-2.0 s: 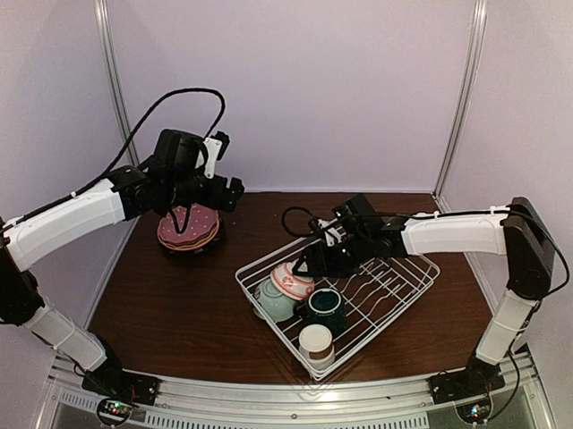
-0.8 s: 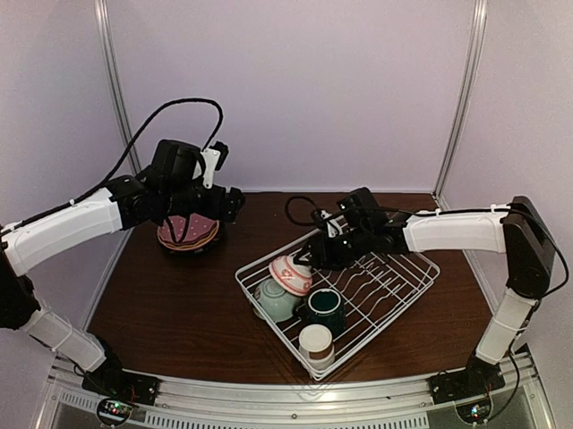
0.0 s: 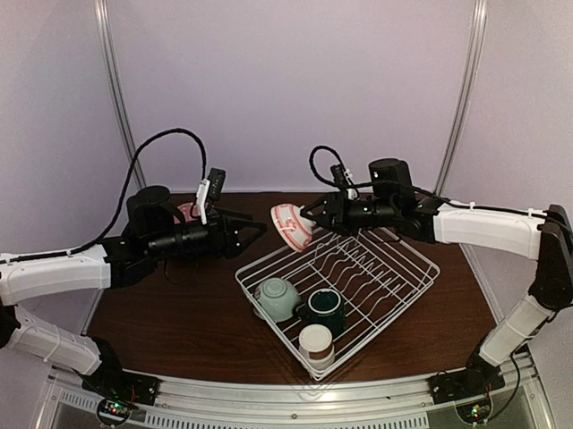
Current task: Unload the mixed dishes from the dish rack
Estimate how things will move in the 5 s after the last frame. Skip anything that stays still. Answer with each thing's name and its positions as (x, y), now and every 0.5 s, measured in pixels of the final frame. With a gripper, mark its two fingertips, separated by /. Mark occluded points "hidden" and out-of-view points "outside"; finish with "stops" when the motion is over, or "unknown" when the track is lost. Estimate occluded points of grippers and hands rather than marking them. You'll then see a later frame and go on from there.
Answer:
red and white patterned bowl: (292, 226) (289, 215) (289, 211) (288, 210) (266, 172) (191, 242) (172, 270) (174, 273) (177, 269) stops
robot's left gripper: (250, 218)/(265, 226) (272, 217)/(279, 218) (286, 211)/(287, 210) (285, 212)/(286, 212) (272, 175)/(273, 176) (210, 242)/(211, 243) (187, 272)/(188, 273) (189, 278)/(190, 279) (187, 273)/(196, 278) (182, 245)/(213, 257) (182, 236)/(214, 247)
robot's right gripper: (303, 213)/(313, 219) (301, 200)/(309, 208) (300, 195)/(306, 203) (302, 183)/(310, 199) (330, 172)/(341, 187) (332, 198)/(350, 206) (331, 219)/(352, 220) (327, 230)/(349, 223) (322, 253)/(347, 238) (320, 289)/(343, 264) (313, 316)/(335, 283)

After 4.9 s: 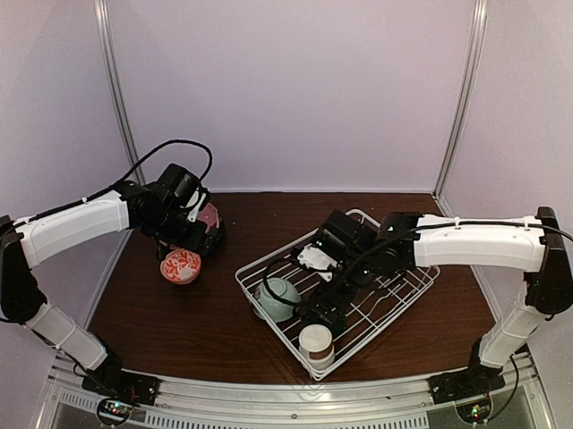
dark green mug: (325, 312) (325, 312) (326, 307) (329, 278) (334, 222) (318, 169) (317, 159) (310, 164) (314, 158) (308, 171) (287, 174)
robot's left gripper: (182, 236)/(214, 247) (182, 235)/(214, 246) (183, 234)/(215, 245) (180, 215)/(213, 224) (194, 200)/(221, 208) (243, 185)/(263, 215) (279, 188)/(294, 219) (297, 182)/(303, 195) (309, 177)/(311, 181) (306, 189)/(307, 192) (281, 189)/(282, 192)
robot's right gripper: (312, 313)/(334, 281) (314, 320)/(335, 288) (316, 319)/(335, 291) (319, 276)/(345, 254) (330, 213)/(355, 212) (324, 156)/(329, 172) (330, 145)/(322, 167) (324, 152)/(313, 175) (331, 146)/(316, 168) (323, 157)/(314, 182) (357, 152)/(354, 177)

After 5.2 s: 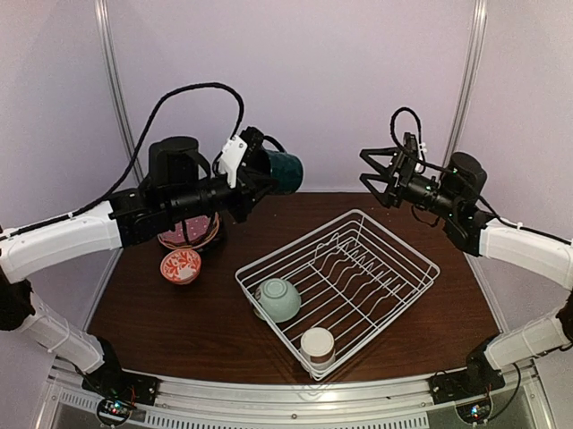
dark green mug: (276, 171) (257, 185) (255, 200) (254, 210) stops
robot's left gripper: (274, 179)/(275, 181) (263, 177)/(264, 178) (260, 201)/(262, 202) (261, 213)/(262, 214) (258, 214)/(261, 215) (255, 199)/(268, 206) (246, 164)/(274, 176) (246, 173)/(274, 185) (234, 178)/(262, 191) (234, 182)/(263, 195) (235, 186)/(264, 199)
robot's right gripper: (362, 153)/(362, 176) (361, 178)/(371, 195) (362, 187)/(374, 202) (362, 188)/(374, 202) (362, 189)/(374, 202) (361, 194)/(375, 207) (346, 229)/(366, 226) (334, 297)/(354, 271) (329, 350)/(343, 311) (324, 357)/(335, 318) (318, 360)/(329, 322)

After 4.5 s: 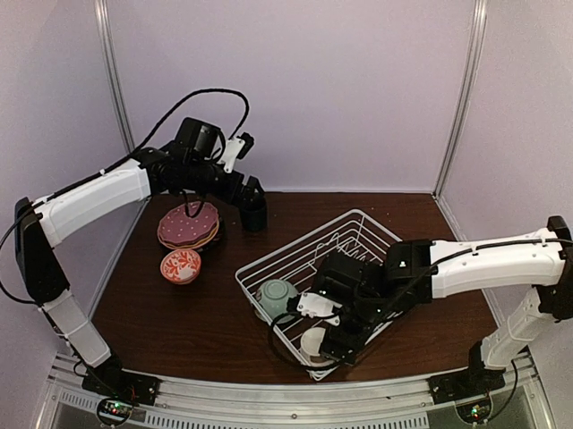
white cup with brown band: (317, 349) (317, 349) (317, 348) (318, 335) (327, 258) (328, 204) (325, 156) (326, 153) (326, 153) (321, 151) (303, 146)
robot's left gripper: (234, 182)/(263, 195) (235, 186)/(264, 199) (236, 188)/(264, 201) (226, 185)/(256, 198) (221, 174)/(251, 185) (240, 180)/(255, 195) (260, 168)/(267, 193) (285, 163)/(290, 182) (305, 157)/(308, 170) (312, 165)/(312, 166) (292, 146)/(293, 146)
robot's right gripper: (324, 357)/(335, 318) (318, 360)/(329, 322) (315, 359)/(324, 323) (316, 343)/(325, 314) (325, 263)/(344, 245) (338, 189)/(356, 186) (338, 153)/(345, 157) (341, 151)/(343, 157) (340, 152)/(340, 158) (340, 158)/(342, 164) (374, 150)/(378, 158)

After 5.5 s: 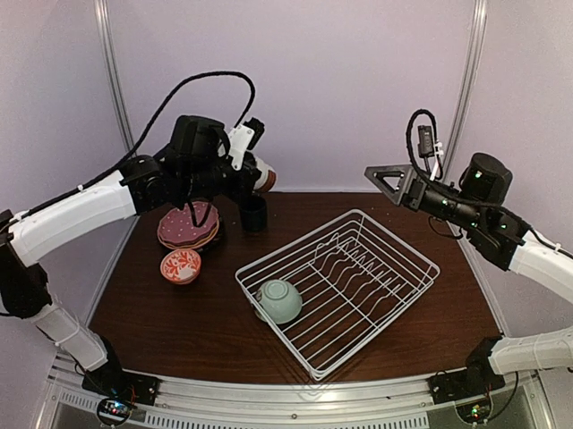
white cup with brown band: (255, 173) (240, 211) (244, 224) (248, 230) stops
robot's left gripper: (256, 173)/(258, 174) (244, 209)/(245, 210) (253, 223)/(254, 224) (257, 231)/(258, 231) (256, 227)/(262, 233) (246, 199)/(272, 218) (232, 167)/(263, 184) (231, 170)/(262, 187) (231, 172)/(262, 189) stops
robot's right gripper: (367, 171)/(377, 175) (365, 177)/(377, 181) (366, 185)/(382, 188) (363, 193)/(379, 196) (350, 213)/(366, 221) (335, 238)/(352, 248) (303, 265)/(325, 277) (292, 271)/(313, 287) (289, 287)/(313, 302) (284, 285)/(305, 302) (284, 287)/(305, 304)

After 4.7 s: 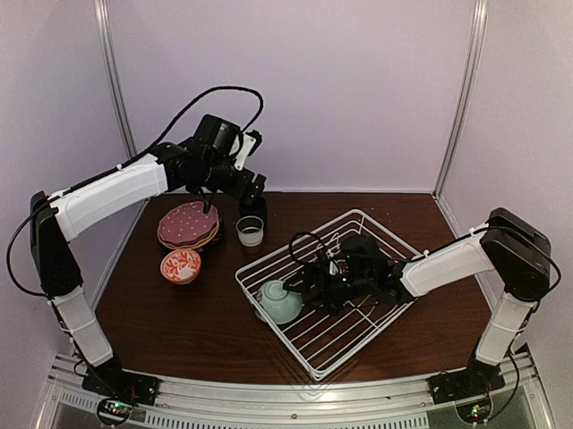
pale green bowl: (278, 300) (278, 300) (278, 300) (277, 301) (274, 301) (272, 302) (269, 302) (268, 302) (271, 296) (275, 279) (284, 251)
robot's left gripper: (231, 173)/(262, 190) (230, 176)/(262, 193) (230, 178)/(261, 195) (231, 176)/(262, 193) (231, 176)/(262, 193) (231, 179)/(262, 195) (231, 179)/(262, 196) (231, 181)/(262, 198) (229, 179)/(260, 195) (230, 194)/(258, 211) (249, 208)/(267, 223)
robot's right gripper: (284, 287)/(305, 304) (282, 285)/(305, 303) (279, 284)/(303, 299) (278, 284)/(300, 298) (277, 286)/(298, 300) (273, 283)/(293, 300) (273, 288)/(290, 301) (273, 288)/(289, 301) (279, 284)/(294, 298) (286, 265)/(299, 281) (298, 234)/(307, 252)

